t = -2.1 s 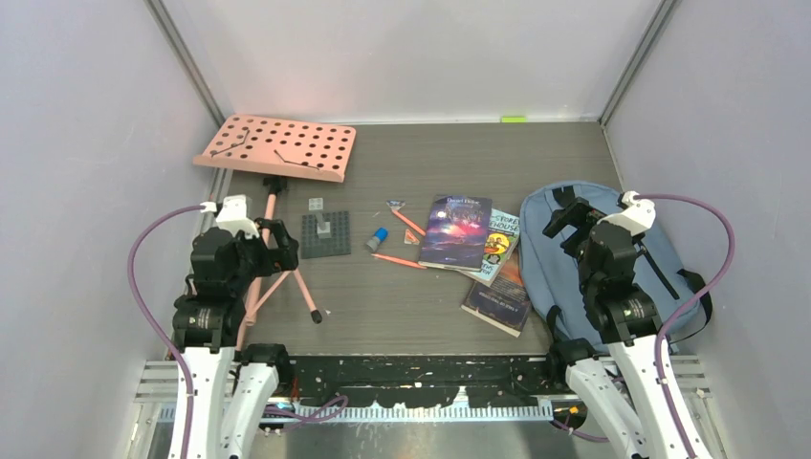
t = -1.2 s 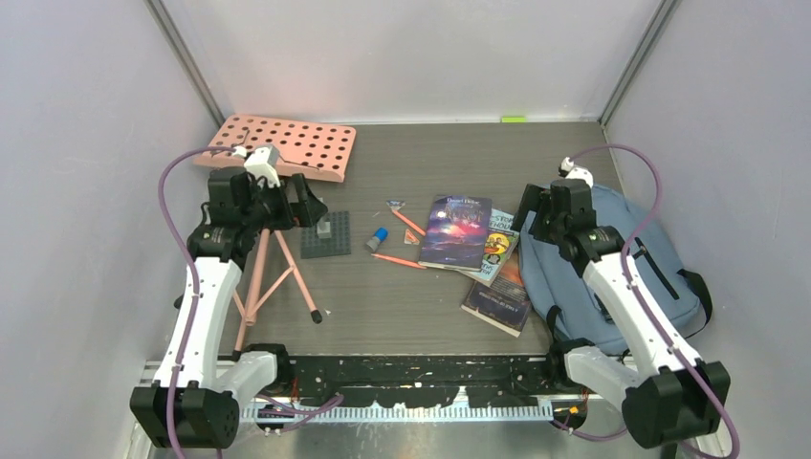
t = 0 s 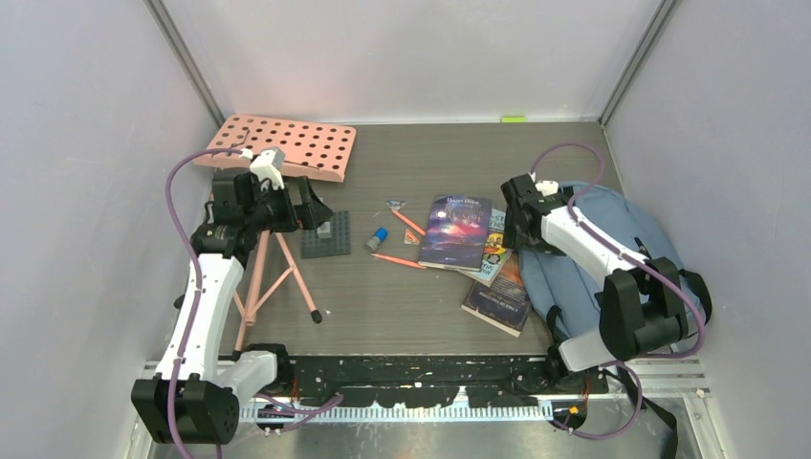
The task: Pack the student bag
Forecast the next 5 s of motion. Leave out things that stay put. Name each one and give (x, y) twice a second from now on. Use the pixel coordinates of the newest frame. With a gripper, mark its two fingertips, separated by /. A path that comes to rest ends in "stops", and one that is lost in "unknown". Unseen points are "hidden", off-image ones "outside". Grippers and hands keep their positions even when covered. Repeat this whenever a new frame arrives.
blue backpack: (604, 269) (606, 269) (613, 245) (587, 200) (516, 185) (465, 217) (456, 234) (458, 242) (457, 248) (424, 231) (414, 225)
robot's left gripper: (299, 213)/(331, 211) (300, 214)/(331, 211) (300, 214)/(332, 212) (311, 214)/(340, 215) (348, 221)/(373, 241) (347, 183)/(372, 214) (359, 133)/(384, 173) (387, 126)/(408, 172) (415, 159)/(416, 164) (387, 194)/(387, 196) (376, 183)/(377, 185)
robot's right gripper: (520, 248)/(557, 253) (533, 254)/(550, 257) (562, 237)/(562, 237) (581, 186)/(582, 186) (523, 169)/(524, 169) (487, 187)/(487, 187) (480, 208)/(480, 207) (473, 215)/(473, 215) (471, 221)/(471, 221) (466, 206)/(471, 202) (473, 201)/(498, 188)

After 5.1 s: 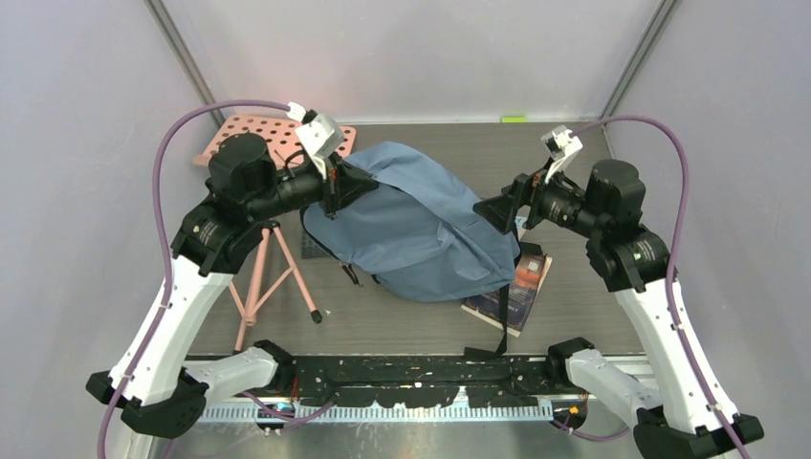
blue backpack: (413, 224) (411, 222) (426, 215) (460, 205) (488, 210) (499, 213) (497, 216) (495, 218) (494, 235) (495, 247) (495, 247)
robot's left gripper: (377, 179)/(378, 181) (380, 174)/(381, 176) (384, 177)/(388, 183) (354, 167)/(384, 201) (366, 195)/(393, 222) (395, 230)/(418, 235) (411, 214)/(431, 215) (424, 218)/(432, 218) (438, 265)/(438, 266) (418, 272)/(440, 280) (382, 209)/(410, 213)
robot's right gripper: (475, 205)/(501, 189) (464, 214)/(486, 195) (462, 201)/(462, 201) (518, 172)/(521, 172) (549, 203)/(552, 204) (550, 228)/(552, 229) (544, 231)/(546, 232) (542, 231)/(544, 232) (549, 241)/(551, 242) (550, 217)/(580, 228) (527, 210)/(554, 219)

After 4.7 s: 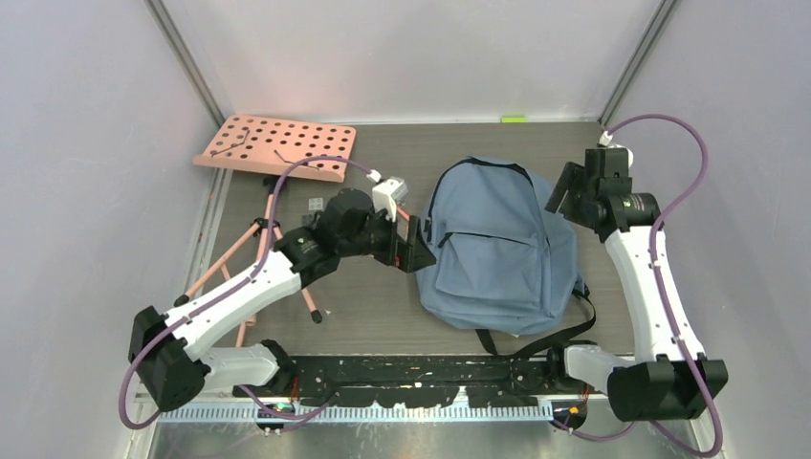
robot's left gripper: (407, 245)/(435, 257) (388, 202)/(415, 204) (408, 219)/(430, 216) (420, 230)/(439, 226) (428, 233)/(437, 231) (435, 231)/(437, 230) (436, 231)/(437, 230) (433, 230)/(434, 230) (429, 233)/(431, 232) stops
robot's right gripper: (552, 206)/(581, 217) (500, 220)/(522, 227) (468, 233)/(486, 239) (441, 240)/(457, 245) (438, 236)/(451, 241) (441, 236)/(454, 241) (448, 238)/(455, 241) (454, 236)/(454, 236) (468, 234)/(468, 234) (478, 237)/(478, 237) (497, 238)/(497, 238)

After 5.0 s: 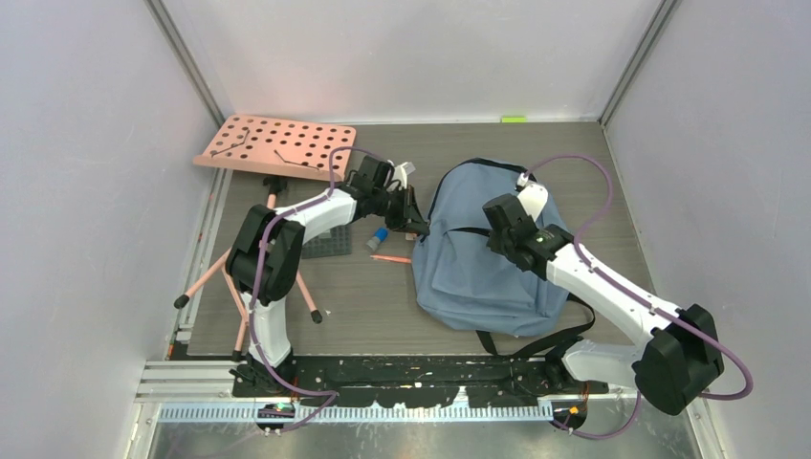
robot's left gripper: (426, 232)/(428, 231) (425, 231)/(427, 231) (425, 231)/(427, 230) (421, 229)/(423, 229) (410, 216)/(425, 216) stops
robot's right gripper: (499, 239)/(499, 239) (524, 243)/(524, 243) (536, 249)/(536, 249) (534, 254)/(538, 256) (495, 236)/(521, 240) (469, 230)/(493, 227) (463, 238)/(483, 235) (472, 228)/(495, 225) (474, 241)/(498, 240) (471, 237)/(495, 235) (457, 243)/(478, 240)

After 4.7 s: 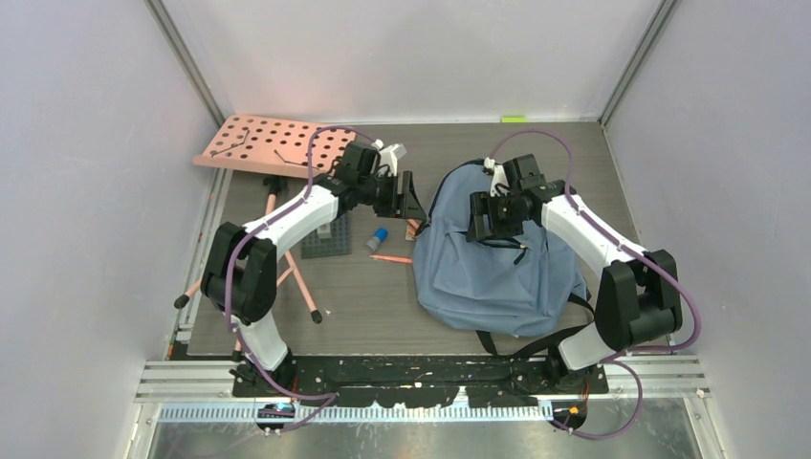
robot's left gripper: (410, 216)/(425, 216) (410, 217)/(425, 216) (410, 217)/(425, 217) (410, 217)/(425, 217) (410, 217)/(425, 217) (410, 217)/(425, 217) (410, 215)/(425, 215) (410, 213)/(425, 213) (401, 214)/(420, 215) (376, 232)/(398, 236) (366, 240)/(386, 246)
robot's right gripper: (467, 239)/(490, 237) (452, 248)/(471, 244) (454, 244)/(475, 237) (468, 241)/(468, 241) (484, 241)/(494, 240) (459, 254)/(489, 254) (461, 254)/(463, 254) (465, 249)/(465, 249) (444, 245)/(474, 242) (480, 233)/(516, 236) (483, 237)/(518, 240)

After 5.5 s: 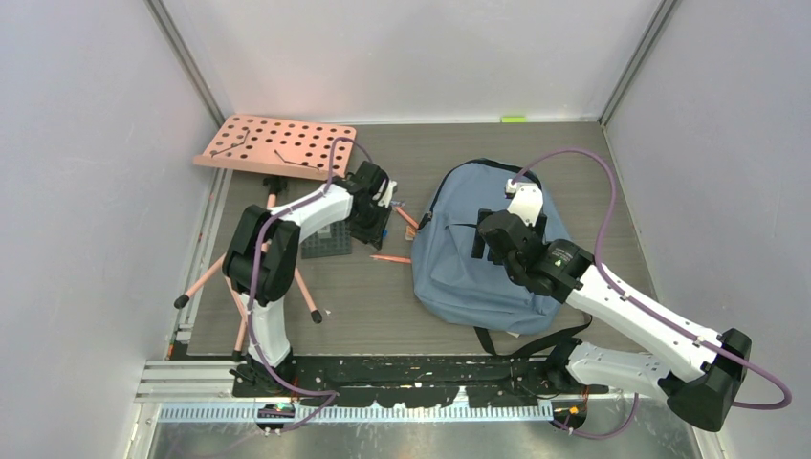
small grey bottle with blue cap: (379, 238) (386, 208) (413, 235) (417, 249) (430, 247) (469, 221) hidden hidden hidden hidden hidden
robot's left gripper: (370, 243)/(377, 246) (379, 215)/(388, 221) (415, 254)/(419, 263) (418, 259)/(421, 269) (420, 259)/(423, 268) (415, 239)/(429, 266) (430, 240)/(452, 251) (447, 246)/(469, 252) (454, 247)/(462, 249) (461, 253)/(462, 253) (461, 252)/(462, 252)
robot's right gripper: (480, 239)/(515, 242) (464, 238)/(501, 239) (427, 249)/(451, 244) (420, 252)/(438, 249) (417, 254)/(425, 254) (462, 216)/(472, 218) (497, 203)/(509, 205) (502, 207)/(513, 209) (495, 213)/(506, 215) (492, 216)/(504, 217) (487, 221)/(499, 222)

